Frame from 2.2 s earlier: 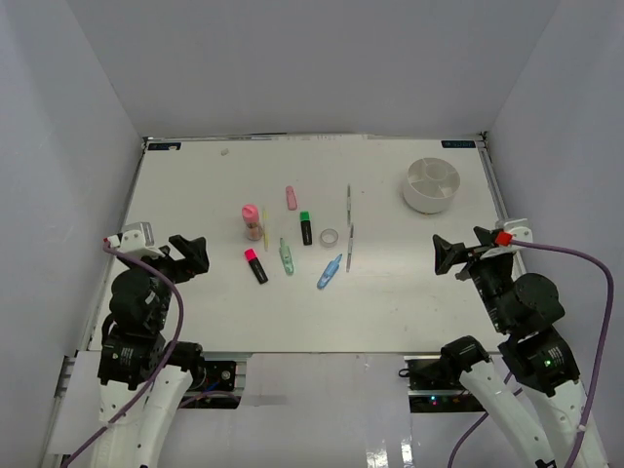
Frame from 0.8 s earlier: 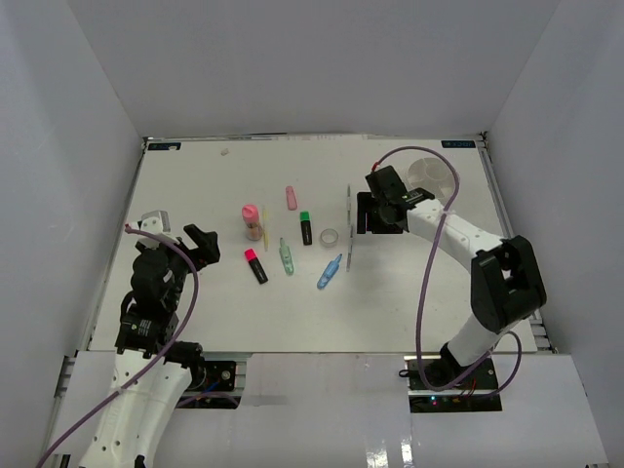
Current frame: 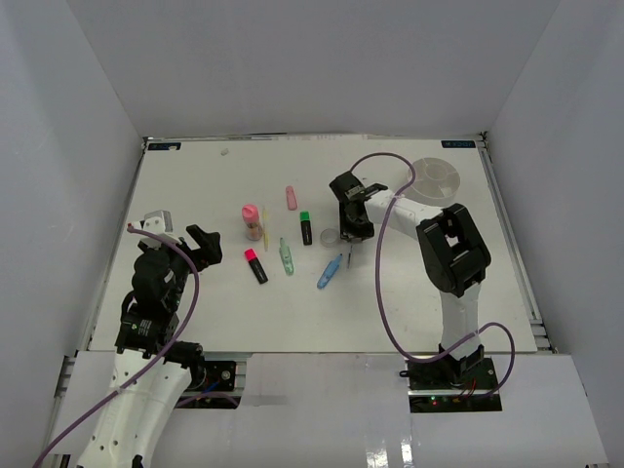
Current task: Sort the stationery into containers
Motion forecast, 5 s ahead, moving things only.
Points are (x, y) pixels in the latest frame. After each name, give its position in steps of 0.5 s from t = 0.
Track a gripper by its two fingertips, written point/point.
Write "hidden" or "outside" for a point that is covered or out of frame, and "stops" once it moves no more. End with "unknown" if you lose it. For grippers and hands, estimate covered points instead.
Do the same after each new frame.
grey pen: (350, 248) (353, 246) (390, 220) (434, 187) (465, 163) (456, 172) (453, 178) (453, 178) hidden (453, 178) (453, 178)
robot's right gripper: (349, 239)/(362, 238) (351, 236)/(356, 236) (371, 229)/(372, 229) (469, 162)/(471, 163) (482, 149)/(483, 150) (469, 145)/(471, 146) (457, 157)/(467, 160) (450, 152)/(471, 157) (366, 148)/(389, 144) (350, 193)/(367, 190) (346, 198)/(359, 196)

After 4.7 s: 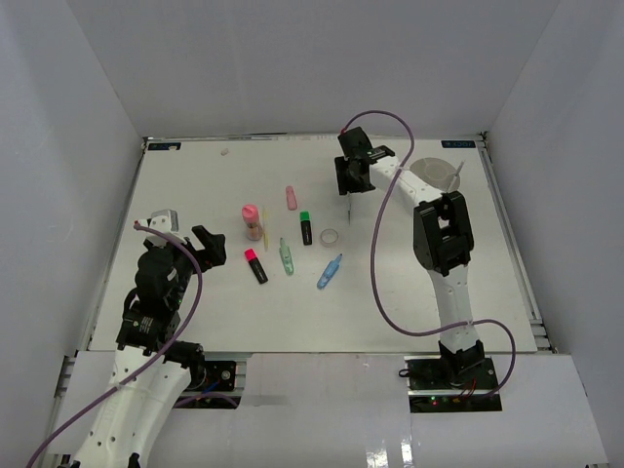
green and white pen: (349, 205) (349, 205) (350, 205) (363, 208) hidden hidden hidden hidden hidden (452, 175) (452, 175)
robot's left gripper: (191, 241)/(222, 234) (191, 241)/(222, 235) (192, 241)/(223, 235) (192, 241)/(223, 235) (192, 241)/(223, 235) (193, 241)/(223, 235) (193, 242)/(224, 236) (193, 242)/(224, 236) (193, 242)/(224, 236) (203, 241)/(232, 234) (240, 231)/(267, 223)
robot's right gripper: (345, 193)/(361, 191) (346, 195)/(357, 194) (346, 195)/(353, 194) (358, 200)/(359, 200) (440, 161)/(441, 161) (475, 150)/(476, 150) (473, 146)/(474, 146) (469, 148)/(471, 148) (459, 162)/(468, 166) (457, 154)/(484, 167) (427, 221)/(453, 230)

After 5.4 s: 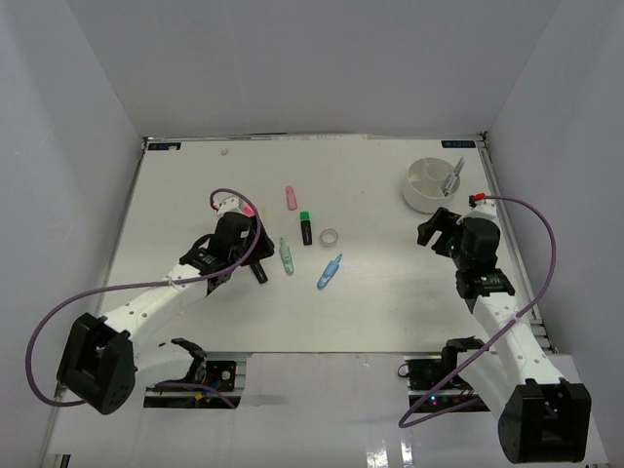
yellow pen: (265, 228) hidden hidden hidden hidden hidden (318, 191) (317, 202) (317, 218) (358, 201) (392, 187)
robot's left gripper: (251, 250)/(272, 243) (254, 241)/(271, 236) (258, 242)/(273, 238) (260, 243)/(270, 241) (267, 240)/(270, 239) (279, 240)/(281, 240) (299, 213)/(301, 214) (310, 226)/(312, 228) (310, 227)/(311, 229) (297, 218)/(318, 240) (273, 209)/(304, 221)
robot's right gripper: (420, 226)/(446, 234) (416, 226)/(442, 233) (416, 226)/(442, 233) (416, 227)/(442, 233) (416, 226)/(442, 233) (413, 227)/(438, 233) (386, 209)/(406, 204) (343, 198)/(355, 190) (330, 200)/(337, 196) (341, 195)/(342, 195) (439, 169)/(441, 169)

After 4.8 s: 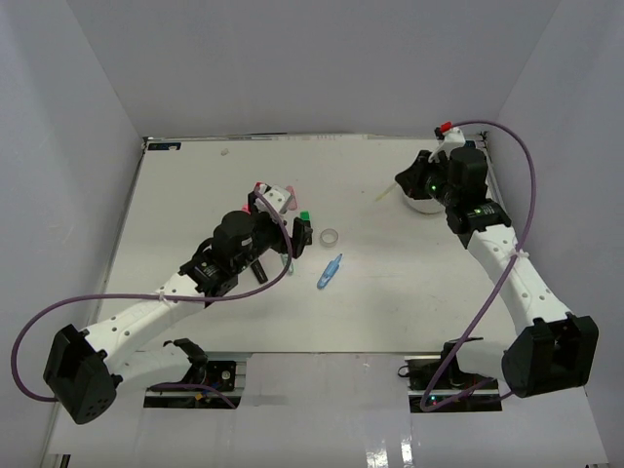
yellow pen: (392, 187) hidden (456, 175) stops
robot's left gripper: (283, 211)/(311, 228) (263, 214)/(295, 223) (259, 212)/(291, 220) (258, 214)/(290, 222) (257, 213)/(290, 221) (253, 209)/(286, 215) (251, 206)/(284, 211) (252, 207)/(285, 213) (254, 209)/(287, 215) (275, 218)/(305, 225) (306, 226)/(328, 228)
robot's right gripper: (397, 177)/(399, 177) (467, 160)/(470, 161) (462, 167)/(464, 168) (447, 170)/(468, 175) (413, 162)/(438, 163) (337, 227)/(353, 216) (330, 237)/(343, 228) (332, 232)/(342, 226) (336, 233)/(337, 233) (335, 233)/(335, 233) (333, 224)/(333, 224)

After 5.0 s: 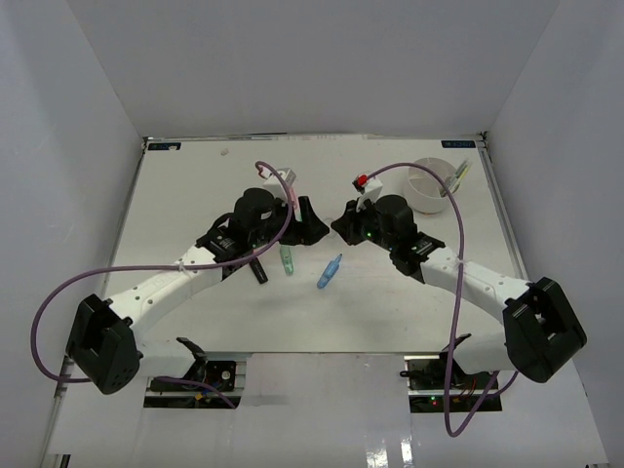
clear tape roll: (328, 226) (326, 226) (326, 226) (325, 226) (320, 227) (325, 240) (328, 245) (329, 247) (337, 240) (377, 204) hidden
robot's left gripper: (306, 227)/(328, 229) (311, 233)/(328, 233) (318, 228)/(328, 228) (320, 227)/(326, 228) (314, 223)/(319, 228) (323, 238)/(325, 245) (327, 245)/(328, 252) (327, 246)/(329, 253) (326, 238)/(330, 261) (297, 211)/(320, 232) (265, 204)/(295, 215)
robot's right gripper: (333, 223)/(333, 223) (331, 222)/(331, 222) (330, 223)/(331, 222) (328, 225)/(334, 222) (335, 239)/(348, 226) (336, 247)/(341, 228) (331, 252)/(331, 232) (331, 257)/(330, 243) (333, 249)/(333, 243) (387, 199)/(392, 196) (411, 150)/(417, 151)

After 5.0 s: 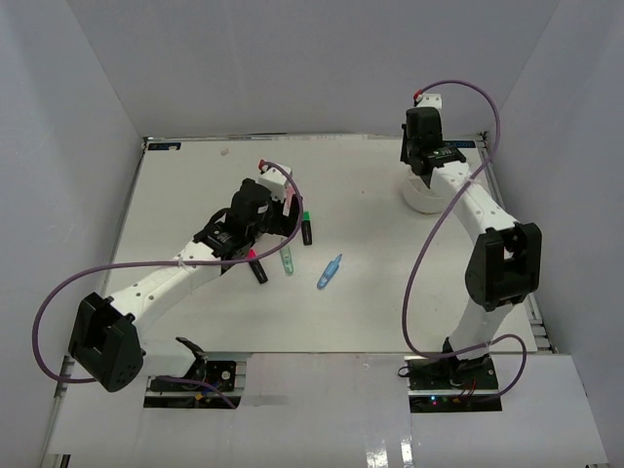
black highlighter with pink cap: (256, 266) (256, 266) (256, 266) (256, 266) (256, 266) (256, 266) (256, 266) hidden hidden hidden (280, 246)
robot's left gripper: (265, 204)/(296, 215) (261, 203)/(292, 214) (262, 203)/(293, 214) (263, 203)/(293, 214) (258, 213)/(290, 216) (236, 270)/(265, 258) (239, 280)/(261, 266) (244, 278)/(262, 267) (247, 275)/(258, 268) (248, 273)/(256, 269) (275, 252)/(284, 254)
robot's right gripper: (411, 151)/(417, 151) (415, 161)/(421, 162) (415, 167)/(420, 169) (409, 168)/(423, 175) (401, 164)/(422, 171) (394, 220)/(422, 224) (394, 236)/(423, 239) (392, 237)/(419, 238) (391, 236)/(418, 237) (383, 238)/(408, 236) (363, 225)/(380, 216)

